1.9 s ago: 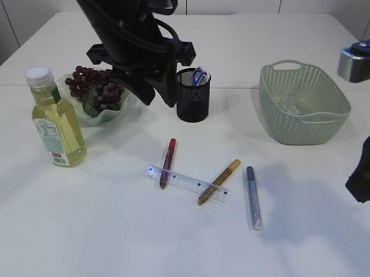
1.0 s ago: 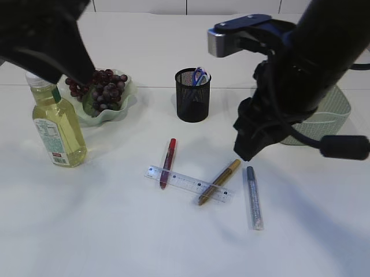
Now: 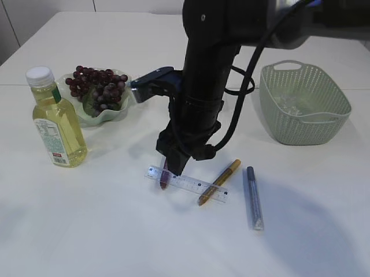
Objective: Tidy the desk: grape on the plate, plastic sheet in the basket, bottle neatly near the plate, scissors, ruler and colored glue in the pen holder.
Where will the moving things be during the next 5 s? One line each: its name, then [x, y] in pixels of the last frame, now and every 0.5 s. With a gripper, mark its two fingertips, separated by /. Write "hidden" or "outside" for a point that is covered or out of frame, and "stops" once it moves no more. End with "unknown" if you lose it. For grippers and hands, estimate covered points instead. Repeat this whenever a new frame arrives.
clear plastic ruler: [187, 184] [187, 184] [187, 184] [187, 184] [187, 184] [187, 184] [186, 181] [185, 179] [184, 174] [183, 165] [186, 150]
robot's right gripper: [174, 169]/[190, 153] [176, 172]/[191, 153] [177, 180]/[190, 161] [178, 187]/[191, 168] [179, 190]/[191, 171] [180, 191]/[192, 171] [181, 193]/[192, 174] [183, 193]/[192, 179] [178, 178]/[186, 168] [175, 172]/[187, 165] [175, 154]/[190, 147]

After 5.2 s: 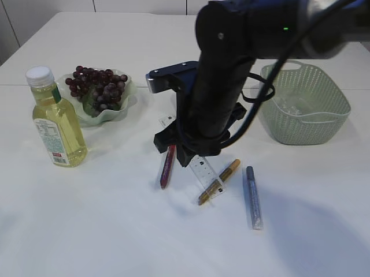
clear plastic ruler: [191, 155] [185, 97] [201, 40] [190, 25] [184, 30] [183, 37] [181, 44] [181, 47] [181, 49] [183, 60] [185, 80]
robot's right gripper: [181, 159]/[196, 152] [183, 105]/[198, 96] [193, 30]/[209, 23] [183, 23]/[197, 17] [175, 34]/[188, 29] [178, 42]/[190, 37] [176, 47]/[188, 42] [177, 47]/[189, 43] [177, 47]/[189, 43] [178, 55]/[192, 49] [181, 41]/[199, 35]

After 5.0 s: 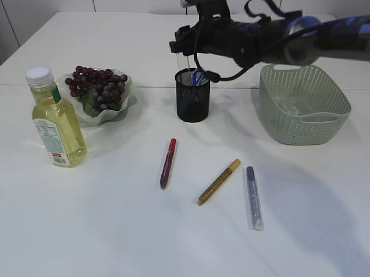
robot's left gripper: outside outside outside outside [102, 86]/[119, 88] [166, 130]/[180, 132] [164, 152]/[178, 152] [161, 162]/[174, 162] [163, 164]/[176, 164] stops
robot's right gripper: [182, 37]/[200, 31] [212, 12]/[235, 10] [216, 59]/[240, 60] [227, 79]/[253, 80] [297, 154]/[326, 150] [334, 202]/[363, 194] [338, 201]/[367, 193] stops

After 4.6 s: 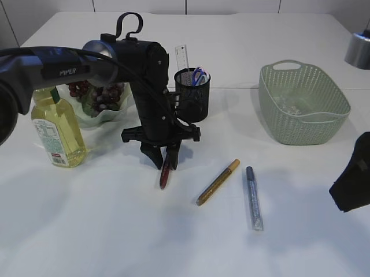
red glitter glue pen: [168, 163] [168, 163] [168, 163] [170, 160] [174, 156] [172, 151] [165, 151] [163, 123] [187, 60] [190, 39] [190, 34]
robot's left gripper: [165, 166]/[176, 166] [166, 165]/[175, 165] [168, 165]/[172, 165] [171, 160]/[174, 160] [170, 159]/[174, 160] [171, 144]/[175, 145] [161, 160]/[165, 161] [161, 129]/[165, 129] [188, 63]/[192, 64] [194, 48]/[198, 48] [194, 41]/[198, 41]

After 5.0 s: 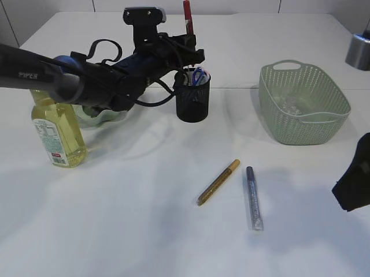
red glitter glue pen: [190, 34] [191, 48] [192, 68] [192, 88] [194, 93] [195, 95] hidden hidden hidden hidden hidden
robot's left gripper: [194, 41]/[198, 41] [193, 53]/[197, 53] [189, 56]/[193, 56] [184, 59]/[196, 59] [170, 41]/[183, 42] [145, 107]/[158, 109] [175, 148]/[188, 153] [210, 164]/[221, 170] [211, 180]/[221, 186] [214, 176]/[224, 183] [213, 170]/[223, 176]
robot's right gripper: [341, 201]/[369, 191] [343, 197]/outside [342, 195]/[369, 185] [342, 195]/[369, 185] [341, 193]/[369, 183] [338, 191]/[367, 182] [332, 186]/[361, 179] [367, 171]/outside outside stops

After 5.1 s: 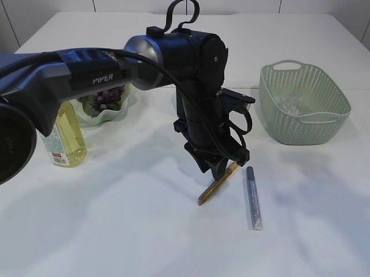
gold glitter glue pen: [219, 182] [219, 182] [219, 182] [219, 182] [219, 182] [222, 179] [221, 151] [212, 94] [201, 48] [196, 23] [195, 17]
robot's left gripper: [211, 171]/[221, 177] [210, 180]/[221, 187] [205, 187]/[215, 194] [203, 192]/[213, 199] [202, 196]/[212, 203] [206, 198]/[208, 199] [209, 173]/[211, 174] [193, 110]/[196, 111] [188, 72]/[191, 73] [183, 45]/[186, 45] [182, 40]/[186, 40]
robot's right gripper: outside outside outside outside outside outside outside [325, 99]/[350, 106] [268, 34]/[287, 45] outside/[239, 20] [221, 2]/[231, 30]

